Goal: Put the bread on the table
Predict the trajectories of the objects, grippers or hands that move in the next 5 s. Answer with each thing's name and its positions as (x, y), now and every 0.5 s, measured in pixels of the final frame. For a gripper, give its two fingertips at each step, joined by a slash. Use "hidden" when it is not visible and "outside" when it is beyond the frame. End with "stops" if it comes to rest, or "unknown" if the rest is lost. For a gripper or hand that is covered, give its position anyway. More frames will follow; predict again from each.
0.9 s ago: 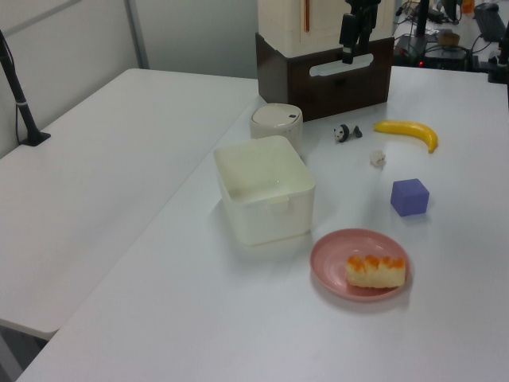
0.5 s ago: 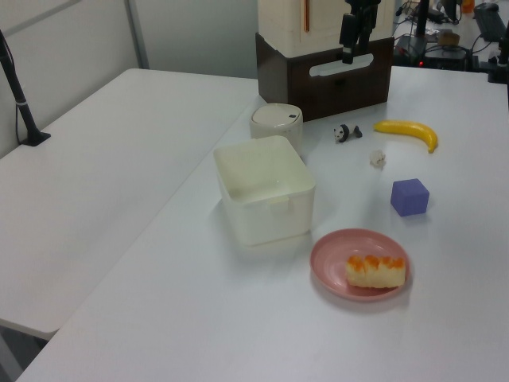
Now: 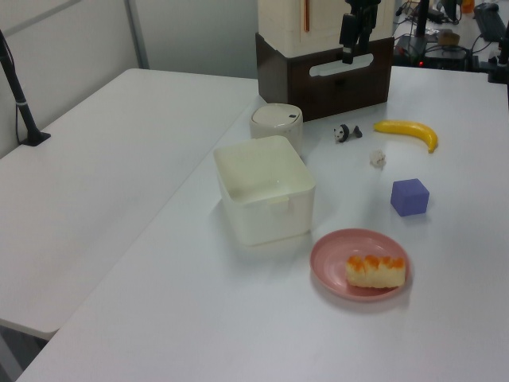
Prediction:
bread roll with orange top: (375, 272) (375, 272) (375, 272) (375, 272) (375, 272) (375, 272) (375, 272) (375, 272) (375, 272) (376, 272) (368, 265)
gripper: (364, 52)/(349, 64) (364, 51)/(350, 63) (364, 52)/(350, 64) (369, 63)/(362, 77) (361, 87)/(359, 102) (358, 165)/(362, 187) (392, 206)/(389, 234) (387, 227)/(382, 256) (390, 252)/(385, 285) (388, 260)/(385, 280) (384, 267)/(383, 271)

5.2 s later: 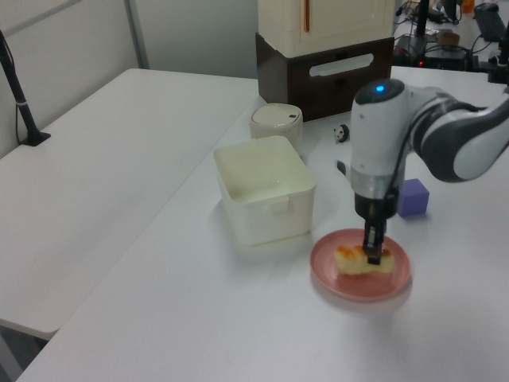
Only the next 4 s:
bread roll with orange top: (363, 260) (349, 194) (354, 157) (352, 156) (348, 177) stops
gripper: (377, 259)/(376, 263) (360, 189)/(359, 192) (364, 151)/(364, 154) (361, 152)/(360, 155) (353, 148)/(348, 161) (343, 77)/(331, 93) (346, 62)/(333, 76) stops

